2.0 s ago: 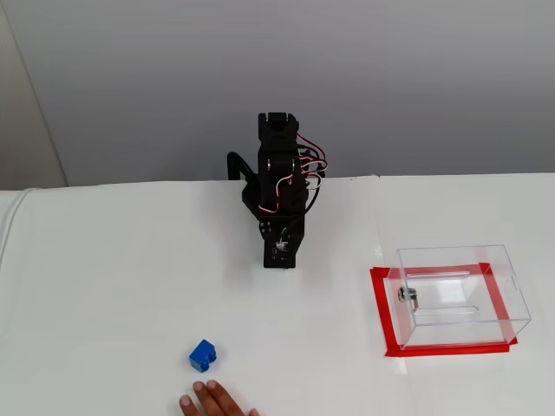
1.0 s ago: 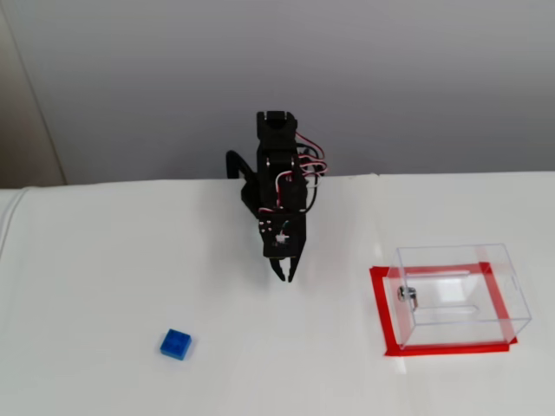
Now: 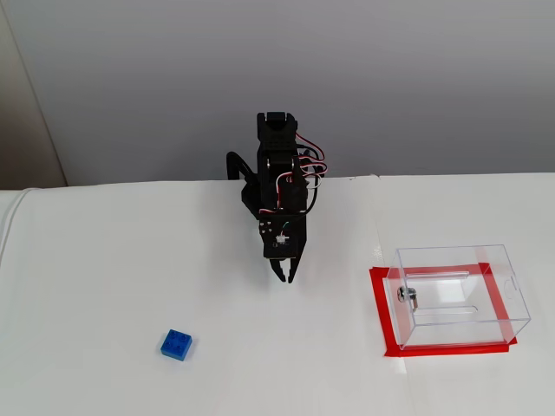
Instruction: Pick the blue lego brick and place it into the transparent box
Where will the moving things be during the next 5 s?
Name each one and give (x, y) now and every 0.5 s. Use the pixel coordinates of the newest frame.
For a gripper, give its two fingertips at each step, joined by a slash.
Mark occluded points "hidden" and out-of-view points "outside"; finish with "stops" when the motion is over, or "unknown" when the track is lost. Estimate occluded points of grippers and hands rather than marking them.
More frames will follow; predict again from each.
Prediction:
gripper: (284, 281)/(284, 281) (284, 281)/(284, 281) (284, 281)/(284, 281) (284, 281)/(284, 281) (284, 281)/(284, 281) (289, 274)/(289, 274) (287, 274)/(287, 274) (257, 271)/(257, 271) (223, 276)/(223, 276) (187, 286)/(187, 285) (163, 307)/(162, 306)

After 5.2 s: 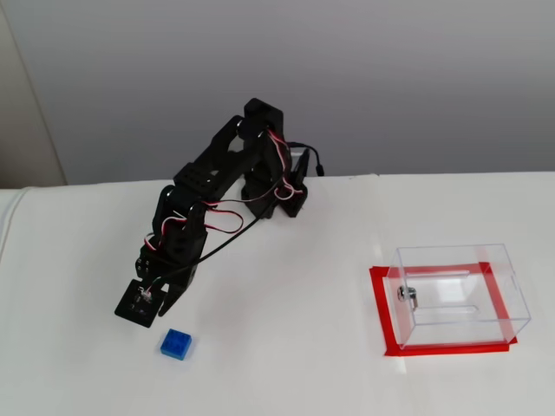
blue lego brick: (176, 345) (176, 345) (176, 345) (176, 345) (176, 345) (178, 345) (183, 347) hidden hidden (234, 309) (303, 280)
gripper: (168, 312)/(168, 312) (176, 316)/(161, 315) (187, 326)/(154, 323) (196, 338)/(164, 335) (197, 347)/(165, 345) (199, 347)/(168, 346) (200, 348)/(186, 347) (202, 351)/(187, 350) (218, 334)/(203, 335) (249, 314)/(232, 313) (310, 292)/(295, 295)

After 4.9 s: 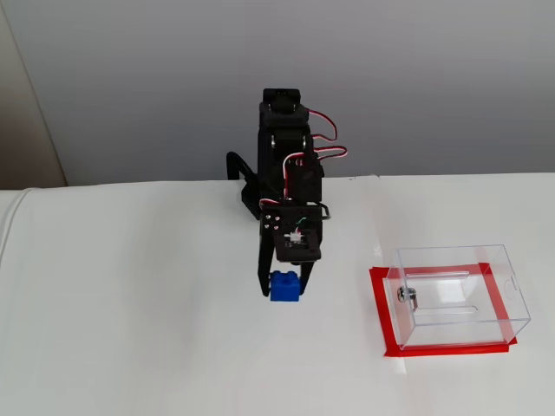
blue lego brick: (284, 286) (376, 258) (452, 241) (477, 262) (474, 269) (466, 284) (463, 309) (476, 313) stops
gripper: (296, 295)/(280, 297) (385, 269)/(374, 275) (450, 244)/(446, 252) (472, 260)/(471, 270) (469, 266)/(469, 276) (469, 266)/(468, 277) (470, 266)/(467, 286) (470, 266)/(467, 286) (472, 263)/(472, 263) (458, 259)/(458, 259) (373, 261)/(373, 261)

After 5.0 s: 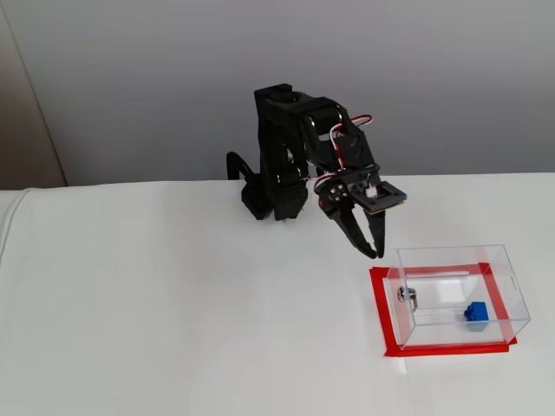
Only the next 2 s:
gripper: (373, 261)/(373, 261) (301, 255)/(301, 255) (287, 271)/(287, 271) (283, 286)/(283, 286) (282, 281)/(282, 281)

